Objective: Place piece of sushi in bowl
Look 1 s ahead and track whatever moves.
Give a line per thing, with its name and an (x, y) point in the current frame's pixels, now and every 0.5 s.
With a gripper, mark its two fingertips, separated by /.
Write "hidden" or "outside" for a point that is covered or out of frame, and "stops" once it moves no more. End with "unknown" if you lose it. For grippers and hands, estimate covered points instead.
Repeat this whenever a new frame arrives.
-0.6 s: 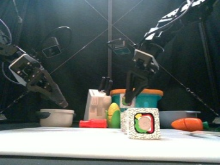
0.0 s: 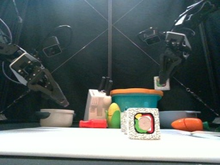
toy sushi piece: (162, 83) (174, 97) (174, 107)
right gripper: (162, 84)/(161, 83) (174, 99)/(172, 97) (173, 109)/(171, 107)

